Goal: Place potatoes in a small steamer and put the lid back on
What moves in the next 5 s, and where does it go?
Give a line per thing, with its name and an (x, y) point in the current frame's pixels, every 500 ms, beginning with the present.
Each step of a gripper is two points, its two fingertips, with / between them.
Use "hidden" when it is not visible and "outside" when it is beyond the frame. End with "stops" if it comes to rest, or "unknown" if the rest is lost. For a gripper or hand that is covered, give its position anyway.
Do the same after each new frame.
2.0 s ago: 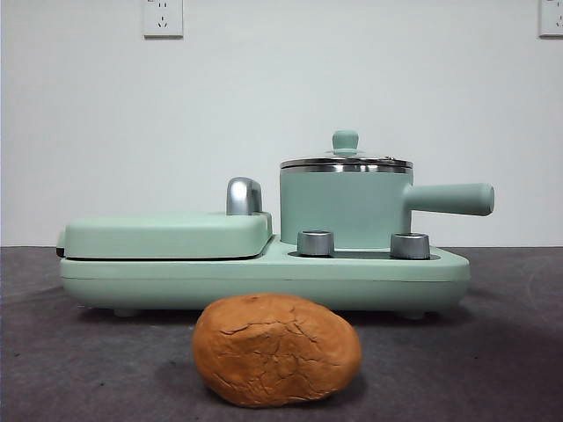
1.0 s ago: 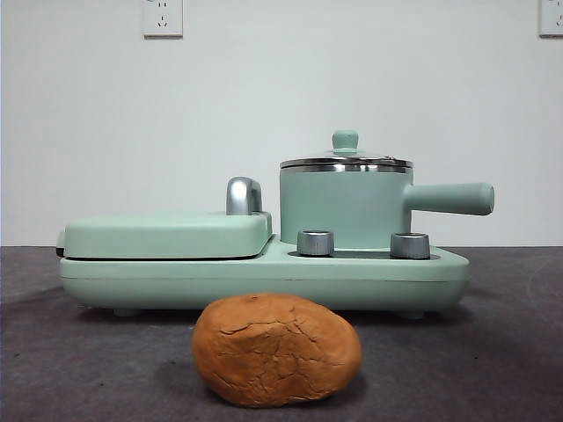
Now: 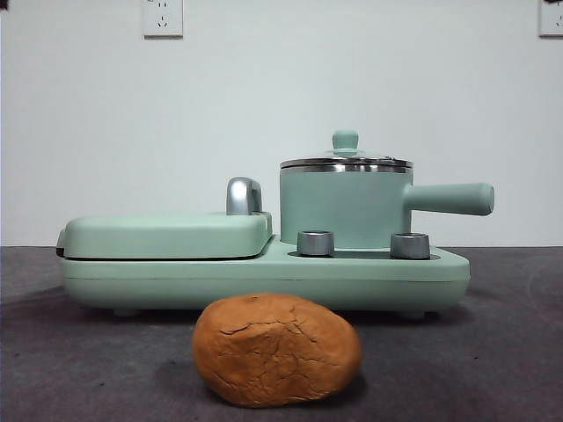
glass lid with green knob: (346, 156) (346, 156) (346, 156) (346, 156) (346, 156) (346, 156) (346, 156) (346, 156) (345, 154) (326, 71) (266, 42)
left gripper: (6, 10)/(8, 2) (36, 43)/(39, 32) (75, 37)/(93, 23) (186, 82)/(214, 72) (277, 128)/(306, 123) (321, 131)/(349, 127) (339, 136)/(361, 132) (347, 146)/(359, 142) (348, 147)/(358, 142) (326, 57)/(338, 51) (261, 21)/(274, 16)
right gripper: (547, 1)/(553, 3) (543, 59)/(553, 69) (535, 59)/(560, 66) (534, 58)/(560, 67) (533, 57)/(560, 66) (533, 57)/(560, 66) (533, 57)/(560, 66) (533, 57)/(560, 66) (533, 57)/(560, 66) (533, 57)/(560, 66) (528, 67)/(552, 79)

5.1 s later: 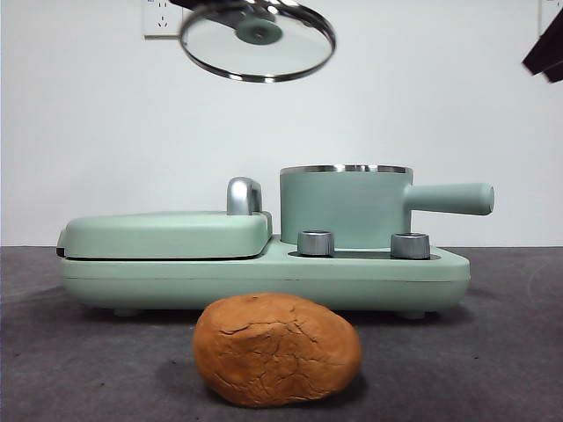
brown potato: (276, 350) (276, 350) (276, 350) (295, 315) (371, 164) (395, 88) (363, 136) (348, 169) hidden hidden hidden
glass lid with green knob: (258, 40) (223, 39) (222, 35) (225, 31) (225, 30) (225, 30) (225, 30) (225, 30) (225, 30) (224, 33) (229, 47)
left gripper: (252, 18)/(266, 13) (220, 14)/(233, 8) (219, 11)/(232, 5) (221, 7)/(234, 2) (221, 6)/(234, 2) (221, 6)/(234, 2) (221, 6)/(234, 2) (221, 6)/(234, 2) (221, 6)/(234, 2) (219, 9)/(232, 4) (225, 22)/(238, 16)
right gripper: (527, 69)/(551, 81) (435, 151)/(451, 162) (312, 268)/(339, 262) (291, 327)/(332, 309) (365, 164)/(400, 157) (384, 85)/(422, 80) (353, 136)/(381, 132) (334, 174)/(360, 172) (323, 184)/(350, 179) (377, 84)/(413, 95) (499, 110)/(539, 121)

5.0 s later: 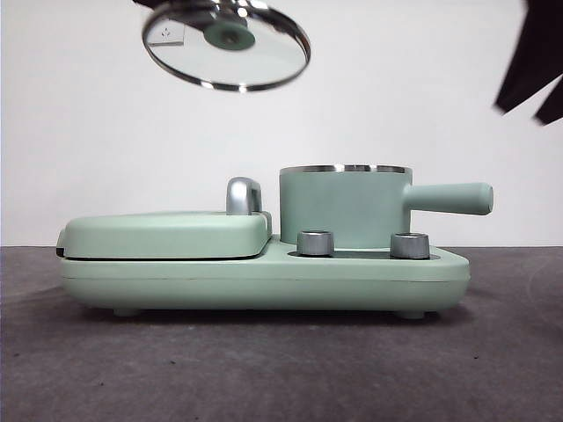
glass lid with green knob: (227, 45) (283, 88) (315, 152) (334, 139) (341, 149) (344, 153) stops
left gripper: (223, 20)/(236, 14) (285, 69)/(298, 64) (317, 143)/(328, 138) (335, 128)/(346, 122) (343, 140)/(353, 136) (348, 146)/(357, 142) (344, 148)/(358, 146) (316, 140)/(346, 136) (236, 113)/(271, 87) (70, 93)/(114, 54) (16, 49)/(25, 34)
right gripper: (499, 110)/(539, 121) outside outside outside outside outside outside outside outside (479, 110)/(523, 133) (479, 114)/(494, 124)

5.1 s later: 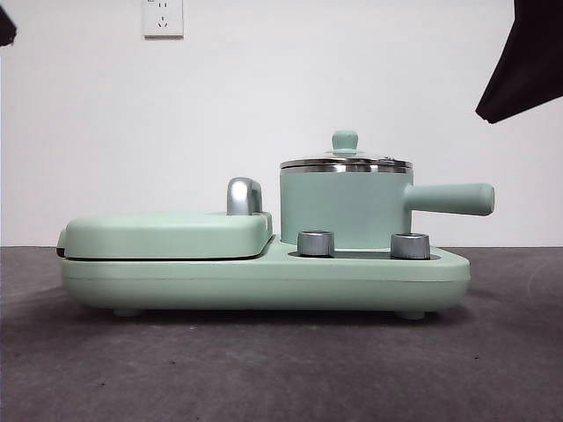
right gripper: (479, 114)/(490, 122) (470, 105)/(479, 112) (467, 102)/(477, 109) (464, 98)/(473, 106) (468, 83)/(477, 90) outside outside outside outside outside outside

